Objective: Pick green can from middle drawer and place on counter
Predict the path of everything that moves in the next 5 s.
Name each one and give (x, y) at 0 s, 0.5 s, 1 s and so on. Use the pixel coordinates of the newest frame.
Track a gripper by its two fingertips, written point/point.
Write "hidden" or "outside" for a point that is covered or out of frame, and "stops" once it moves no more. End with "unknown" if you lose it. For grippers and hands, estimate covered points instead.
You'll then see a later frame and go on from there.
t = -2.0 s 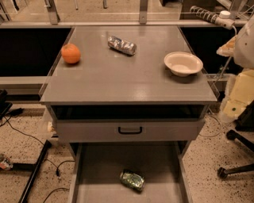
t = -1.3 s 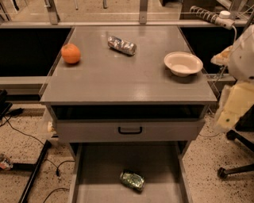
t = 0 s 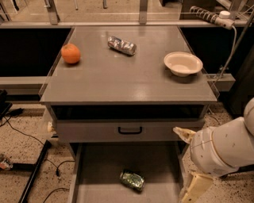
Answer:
white gripper with yellow fingers: (173, 129)/(182, 201) (168, 135)/(176, 201) (160, 146)/(166, 201) (155, 153)/(160, 201) (153, 157)/(154, 201) (151, 159)/(149, 201) (147, 161)/(144, 201) (144, 160)/(141, 201) (142, 161)/(137, 201) (140, 163)/(134, 201) (140, 164)/(132, 201)

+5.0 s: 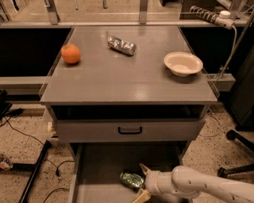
crumpled green can: (132, 180) (132, 180) (131, 181) (132, 181) (132, 180) (138, 170) (144, 160) (152, 149) (157, 142) (159, 136) (158, 112)
white gripper with yellow fingers: (140, 164)/(132, 201) (136, 170)/(130, 195) (134, 173)/(129, 191) (134, 173)/(130, 190) (135, 171)/(131, 189) (140, 161)/(138, 180) (146, 152)/(144, 171) (154, 141)/(152, 160) (159, 133)/(157, 154) (160, 126)/(159, 149) (160, 102)/(158, 127)

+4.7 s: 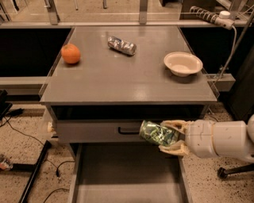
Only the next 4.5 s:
crumpled green can: (159, 134) (157, 101) (155, 69) (148, 47) (135, 50) (128, 57) (129, 63) (130, 67) (130, 68) (129, 70)
white gripper with yellow fingers: (161, 124)/(159, 147) (160, 90)/(157, 117) (160, 57)/(156, 86) (152, 34)/(148, 64) (139, 38)/(136, 64) (131, 46)/(129, 69) (131, 53)/(130, 74) (133, 57)/(131, 77) (132, 58)/(130, 79) (132, 59)/(130, 81)

